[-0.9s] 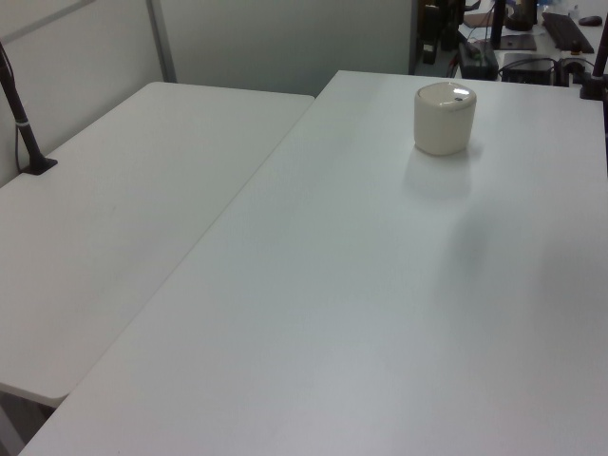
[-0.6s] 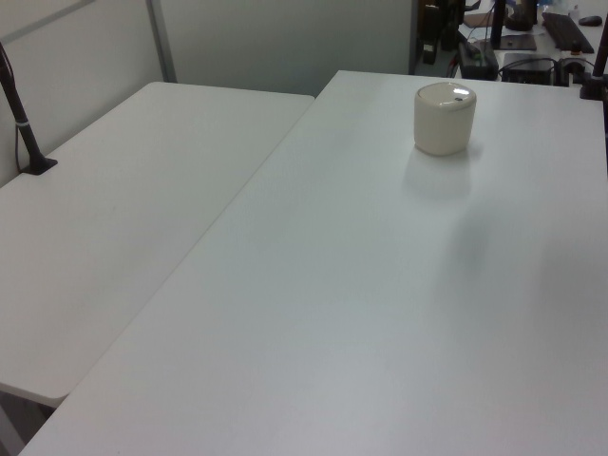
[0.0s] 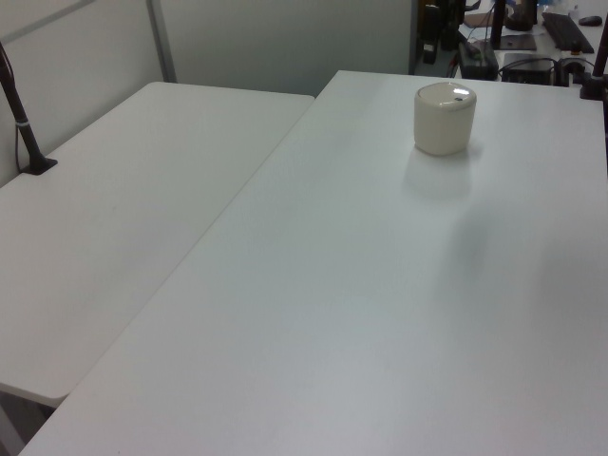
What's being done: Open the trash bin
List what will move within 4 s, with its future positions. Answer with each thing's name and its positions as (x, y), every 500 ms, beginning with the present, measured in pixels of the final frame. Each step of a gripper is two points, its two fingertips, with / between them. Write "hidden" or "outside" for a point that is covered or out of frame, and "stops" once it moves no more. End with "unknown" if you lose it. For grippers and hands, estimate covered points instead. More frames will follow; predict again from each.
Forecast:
gripper: (446, 52)/(429, 64) (444, 58)/(432, 67) (443, 61)/(438, 64) (447, 64)/(443, 66) (449, 84)/(445, 85) (459, 98)/(455, 100) (458, 95)/(454, 97) (447, 77)/(431, 84) (442, 74)/(425, 87)

